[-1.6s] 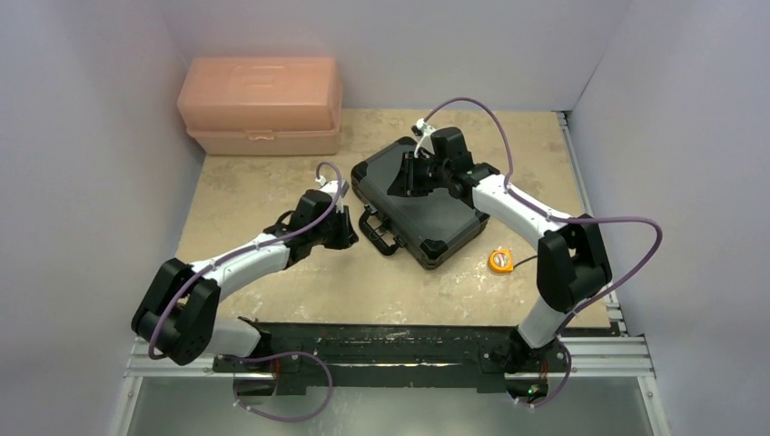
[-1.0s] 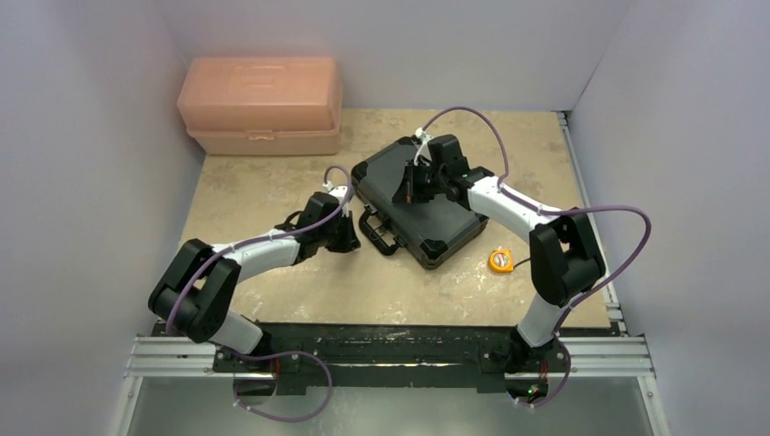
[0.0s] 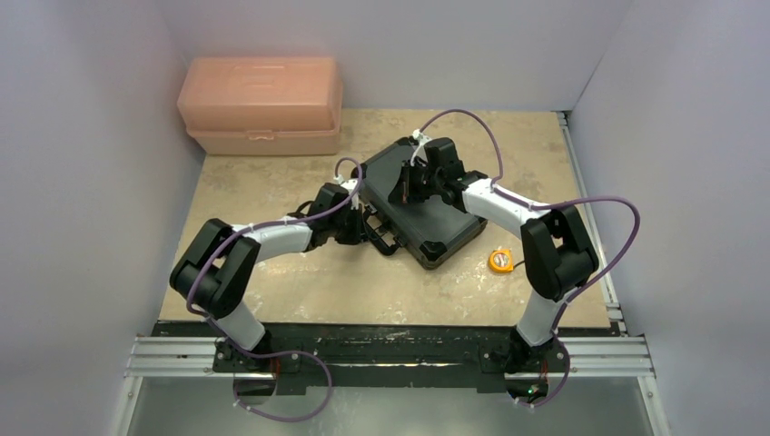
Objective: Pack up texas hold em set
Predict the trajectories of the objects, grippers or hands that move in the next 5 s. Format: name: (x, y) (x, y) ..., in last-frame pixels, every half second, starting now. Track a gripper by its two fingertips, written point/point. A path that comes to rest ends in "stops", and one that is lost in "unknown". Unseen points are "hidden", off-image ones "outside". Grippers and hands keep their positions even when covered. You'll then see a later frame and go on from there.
robot's left gripper: (370, 239)/(370, 239) (371, 240)/(371, 240) (377, 232)/(377, 232) (379, 229)/(379, 229) (382, 225)/(382, 225) (384, 226)/(384, 226) (385, 224)/(385, 224) (386, 223)/(386, 223) (387, 217)/(387, 217) (378, 217)/(378, 217) (375, 229)/(375, 229)

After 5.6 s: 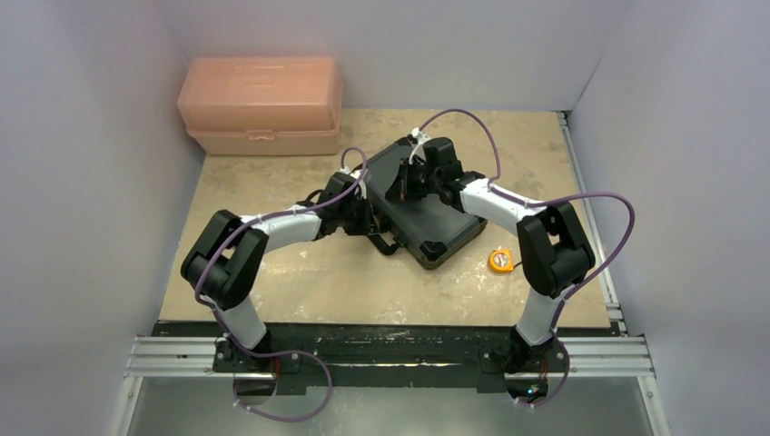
robot's left gripper: (380, 232)/(380, 232) (382, 232)/(382, 232) (382, 231)/(382, 231) (382, 232)/(382, 232) (383, 231)/(383, 231) (374, 226)/(374, 226) (357, 228)/(357, 228) (338, 219)/(340, 219) (303, 222)/(316, 222) (264, 222)/(299, 223) (228, 223)/(270, 224)
robot's right gripper: (388, 195)/(388, 195) (388, 195)/(388, 195) (388, 195)/(388, 195) (388, 195)/(388, 195) (388, 195)/(388, 195) (388, 195)/(388, 195) (388, 196)/(389, 196) (385, 202)/(390, 201) (372, 204)/(391, 194) (380, 190)/(401, 172) (406, 162)/(434, 148)

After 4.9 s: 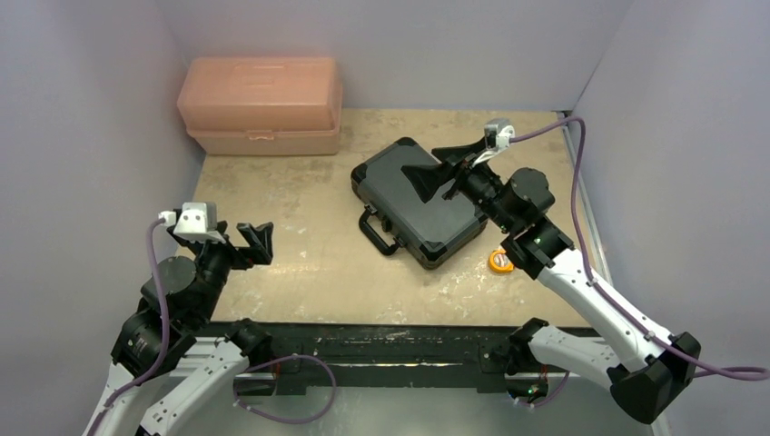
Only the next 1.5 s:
robot's right gripper: (404, 164)/(431, 149) (421, 152)/(453, 144) (430, 149)/(463, 144) unknown

